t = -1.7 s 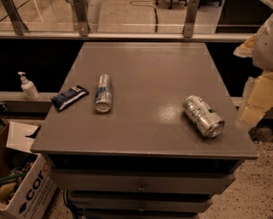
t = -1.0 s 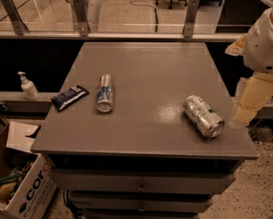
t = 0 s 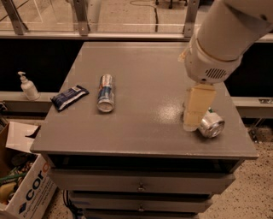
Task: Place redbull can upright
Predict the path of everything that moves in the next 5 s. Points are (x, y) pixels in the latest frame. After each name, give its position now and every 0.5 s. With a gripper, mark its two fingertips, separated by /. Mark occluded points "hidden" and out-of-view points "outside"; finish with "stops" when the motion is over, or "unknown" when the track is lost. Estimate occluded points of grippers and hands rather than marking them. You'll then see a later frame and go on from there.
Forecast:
robot gripper with yellow fingers: (190, 129)/(179, 59) (172, 133)/(162, 65) (163, 135)/(152, 68) (160, 137)/(146, 70) (154, 132)/(137, 67) (147, 122)/(126, 61) (145, 116)/(117, 61) (145, 114)/(113, 62) (144, 108)/(110, 58) (141, 101)/(103, 56) (137, 101)/(93, 62)

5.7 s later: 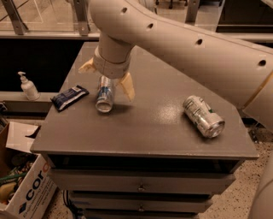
blue and silver Red Bull can: (105, 93) (106, 93) (106, 93) (107, 93) (109, 94) (111, 93) (113, 90) (114, 87) (115, 89) (116, 89) (117, 86)
robot gripper with yellow fingers: (132, 100)/(79, 71) (132, 97)/(77, 77) (131, 95)/(76, 84) (127, 93)/(89, 85) (120, 91)/(101, 87) (123, 90)/(104, 86) (125, 86)/(105, 83) (126, 84)/(106, 80) (126, 84)/(106, 82) (126, 84)/(106, 83) (125, 79)/(106, 80)

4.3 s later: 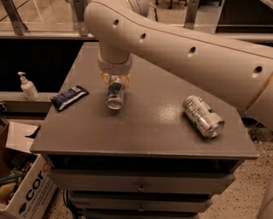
blue and silver Red Bull can: (116, 90) (117, 87) (118, 84) (118, 83) (118, 83) (118, 81) (122, 75) (131, 69) (140, 65) (145, 62) (145, 61)
robot gripper with yellow fingers: (126, 85)/(107, 83) (125, 80)/(106, 81) (124, 76)/(105, 78) (123, 75)/(105, 79) (122, 74)/(105, 78) (120, 70)/(104, 75) (123, 62)/(110, 69) (131, 57)/(120, 62) (138, 53)/(129, 57) (143, 51)/(135, 54) (144, 50)/(136, 52)

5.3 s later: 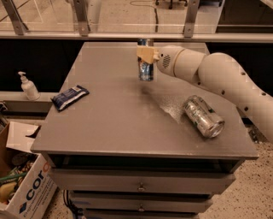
blue and silver Red Bull can: (145, 59) (149, 58) (153, 57) (158, 54) (162, 50) (169, 52) (171, 55) (173, 58) (176, 61) (177, 62) (178, 62)
robot gripper with yellow fingers: (145, 48)/(137, 51) (151, 47)/(141, 50) (156, 47)/(145, 49) (163, 42)/(150, 46) (167, 39)/(154, 43) (174, 41)/(160, 46) (177, 44)/(163, 50) (177, 46)/(165, 55) (180, 50)/(168, 59) (183, 51)/(171, 60) (183, 51)/(171, 61)

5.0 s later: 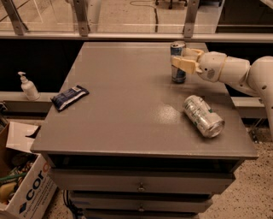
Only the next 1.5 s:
robot gripper with yellow fingers: (183, 51)/(171, 61) (184, 53)/(172, 62) (187, 56)/(172, 67) (196, 50)/(174, 71)

